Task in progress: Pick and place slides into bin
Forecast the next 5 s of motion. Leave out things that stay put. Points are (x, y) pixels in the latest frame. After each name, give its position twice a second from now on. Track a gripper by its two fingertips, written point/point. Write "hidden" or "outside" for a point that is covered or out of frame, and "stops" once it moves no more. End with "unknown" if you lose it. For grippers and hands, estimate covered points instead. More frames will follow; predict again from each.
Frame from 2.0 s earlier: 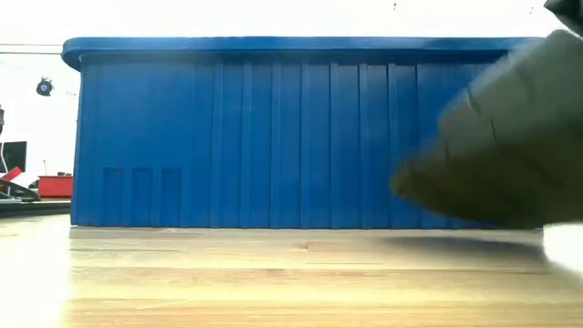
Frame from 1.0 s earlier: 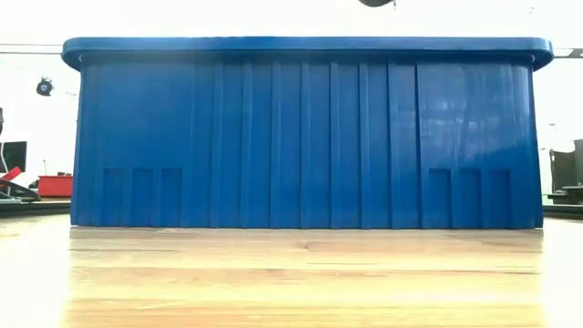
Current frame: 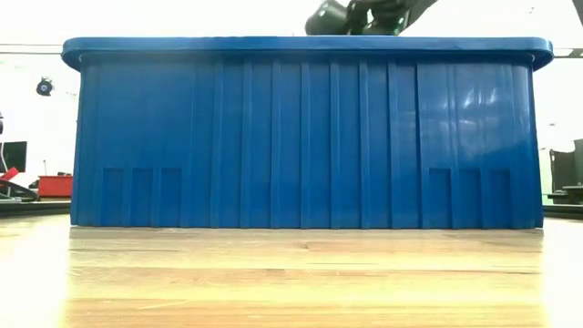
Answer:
right gripper: (369, 135)/(360, 135) (357, 139)/(350, 139) (346, 143)/(340, 143) (339, 82)/(333, 82) outside outside outside outside outside outside outside

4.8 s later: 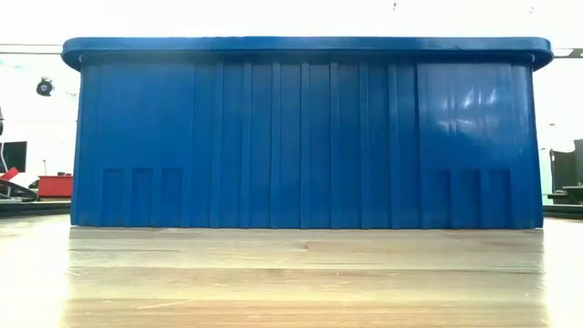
right gripper: outside outside outside (400, 97)/(392, 97) (415, 143)/(407, 143) (431, 182)/(422, 182) (435, 185)/(420, 185) (437, 185)/(419, 185) (446, 137)/(433, 137) (453, 20)/(426, 12) outside

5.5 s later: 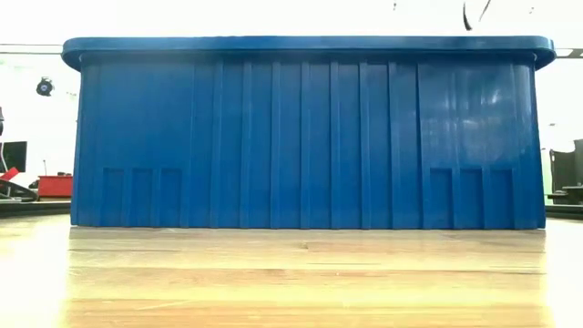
right gripper: outside outside outside outside outside outside outside outside (382, 19)/(390, 19) (378, 61)/(378, 61) (381, 104)/(373, 104)

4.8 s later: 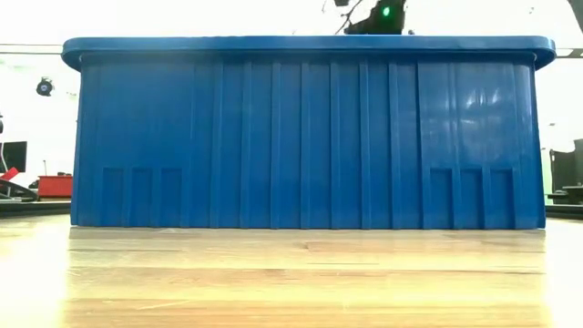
right gripper: (375, 98)/(368, 98) (389, 114)/(382, 114) (380, 149)/(372, 149) (367, 178)/(357, 178) (359, 159)/(344, 159) (354, 117)/(342, 117) outside outside (436, 29)/(446, 7) (460, 37)/(435, 4) (471, 56)/(452, 17)

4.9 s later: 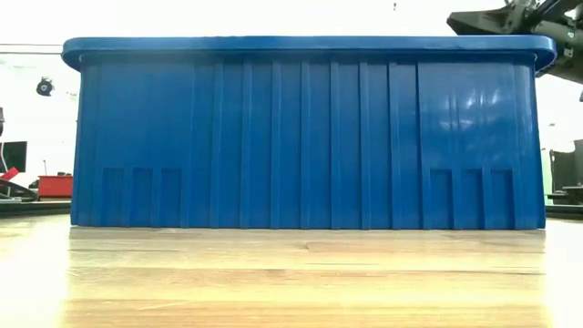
left gripper: outside outside outside outside outside (118, 44)/(158, 3) (118, 60)/(145, 16) (124, 66)/(142, 33) (132, 57)/(144, 40) (138, 48)/(145, 40) (138, 48)/(145, 40)
right gripper: (466, 55)/(448, 20) (487, 59)/(466, 5) (487, 74)/(471, 21) (487, 77)/(470, 27) (484, 74)/(466, 32) (477, 55)/(468, 39) (476, 50)/(471, 41) (476, 50)/(472, 41) (479, 54)/(467, 31) (483, 59)/(461, 17) outside

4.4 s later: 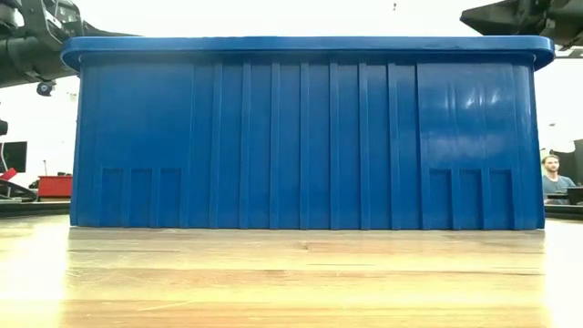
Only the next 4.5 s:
right gripper: (483, 59)/(461, 17) outside outside outside outside (474, 64)/(463, 40) (465, 51)/(457, 36) (460, 43)/(454, 32) stops

